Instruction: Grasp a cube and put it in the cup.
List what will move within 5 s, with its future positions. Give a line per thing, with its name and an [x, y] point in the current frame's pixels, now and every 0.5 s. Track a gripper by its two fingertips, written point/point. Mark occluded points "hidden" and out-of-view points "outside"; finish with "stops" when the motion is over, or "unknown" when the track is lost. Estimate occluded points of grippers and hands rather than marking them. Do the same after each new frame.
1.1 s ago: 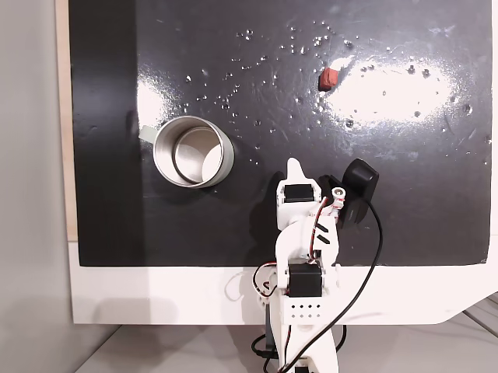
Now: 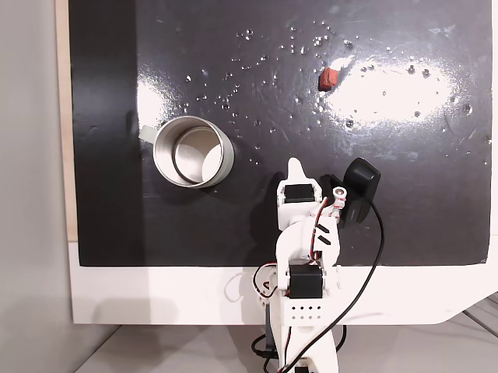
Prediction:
gripper: [297, 161]/[297, 161] [302, 136]/[302, 136] [320, 96]/[320, 96] [326, 77]/[326, 77] [315, 79]/[315, 79] [308, 84]/[308, 84] [317, 87]/[320, 78] [320, 89]/[332, 58] [327, 89]/[341, 57] [324, 91]/[338, 61] [324, 88]/[337, 59]

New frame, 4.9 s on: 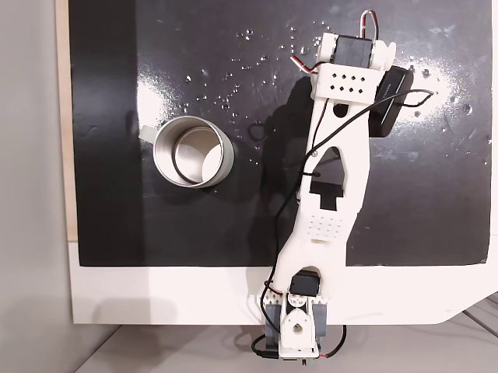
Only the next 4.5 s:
gripper: [324, 89]/[337, 60] [324, 91]/[337, 63] [323, 94]/[333, 71] [324, 94]/[328, 84] [326, 78]/[332, 67] [334, 72]/[341, 59] [305, 84]/[309, 69] [223, 129]/[219, 117] [201, 160]/[193, 151] [205, 168]/[194, 154]

